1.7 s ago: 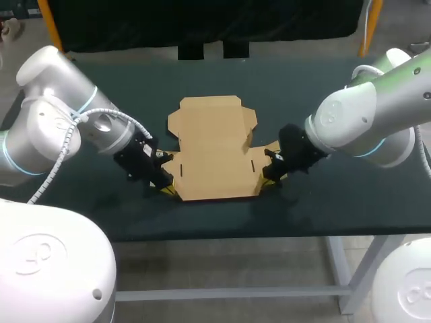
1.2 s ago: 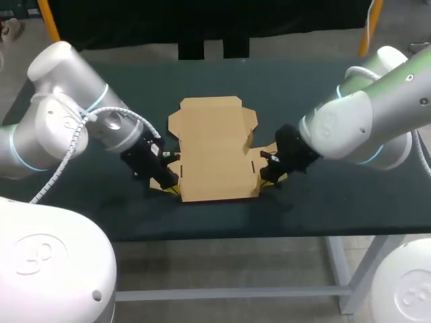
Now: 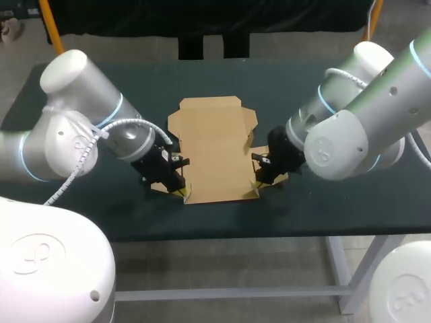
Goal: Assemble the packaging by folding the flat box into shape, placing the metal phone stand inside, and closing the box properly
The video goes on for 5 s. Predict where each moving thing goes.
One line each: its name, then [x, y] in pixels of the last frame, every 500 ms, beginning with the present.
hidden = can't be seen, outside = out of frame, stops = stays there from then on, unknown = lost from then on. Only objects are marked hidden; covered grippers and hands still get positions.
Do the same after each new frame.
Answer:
robot's left gripper: [181, 191] [180, 192] [180, 193] [186, 192] [189, 195] [194, 197] [195, 197] [192, 197] [193, 196] [191, 183] [184, 172]
robot's right gripper: [261, 184] [259, 185] [259, 185] [257, 186] [255, 189] [254, 191] [252, 193] [250, 194] [248, 192] [257, 181] [273, 168]

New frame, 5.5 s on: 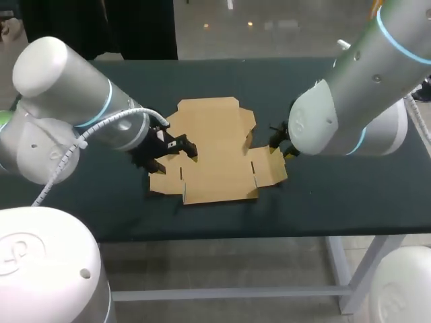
robot's left gripper: [177, 163] [170, 151] [164, 139] [165, 136] [155, 125] [149, 117] [146, 110] [145, 107] [141, 108] [141, 110] [137, 110]
robot's right gripper: [281, 152] [287, 139] [282, 128] [283, 128] [288, 120] [276, 119] [266, 118] [259, 117] [252, 117] [247, 118] [249, 111]

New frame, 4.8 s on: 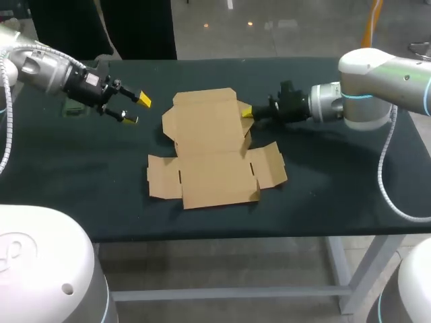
brown cardboard box: [213, 153] [217, 152] [218, 148] [216, 140] [212, 133] [207, 125] [204, 121] [202, 117] [200, 115] [200, 112] [200, 106]
robot's left gripper: [138, 111] [137, 111] [137, 104] [146, 95] [157, 92] [167, 87] [175, 85] [178, 84] [178, 84] [179, 84] [177, 78]
robot's right gripper: [248, 115] [253, 111] [252, 105] [254, 98] [251, 92] [247, 85] [244, 80] [242, 79] [242, 78] [243, 78] [260, 79]

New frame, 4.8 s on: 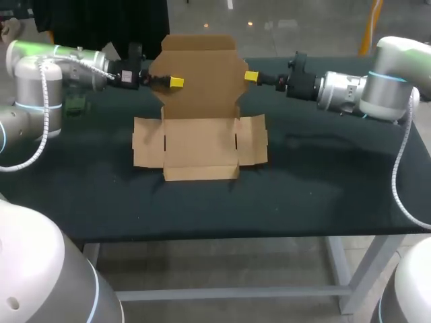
brown cardboard box: [199, 110] [202, 100] [204, 97] [206, 93] [210, 89] [218, 84] [224, 85] [226, 94] [226, 97] [226, 100] [226, 103]
robot's left gripper: [178, 81] [179, 71] [184, 64] [184, 64] [188, 60] [195, 57] [199, 59] [203, 69] [202, 69] [202, 74] [202, 80]
robot's right gripper: [250, 78] [273, 84] [278, 102] [279, 107] [269, 120] [269, 139] [274, 151] [273, 159] [263, 164] [249, 164] [240, 163]

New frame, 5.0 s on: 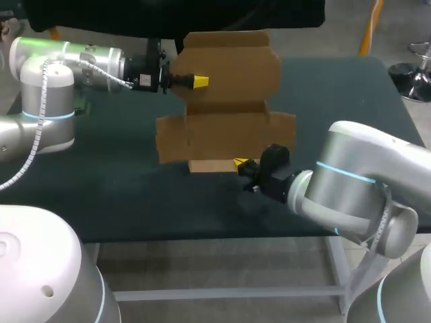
brown cardboard box: [226, 103] [226, 102] [226, 102] [226, 102] [226, 103] [226, 103] [226, 105] [226, 109] [226, 114] [226, 118] [227, 122]
robot's left gripper: [202, 80] [202, 79] [202, 79] [202, 79] [202, 80] [202, 80] [202, 83] [201, 91] [200, 99] [200, 106] [202, 114]
robot's right gripper: [240, 163] [237, 167] [227, 166] stops

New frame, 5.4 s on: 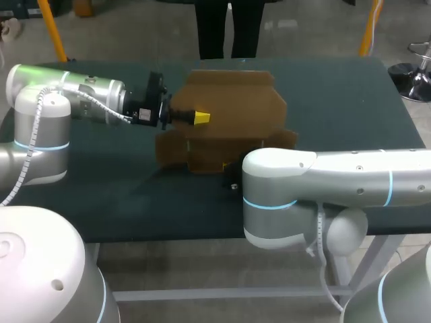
robot's right gripper: [229, 166] [229, 166] [229, 166] [229, 166] [229, 166] [233, 170] [245, 177] [259, 181] [277, 182] [294, 181] [309, 174]

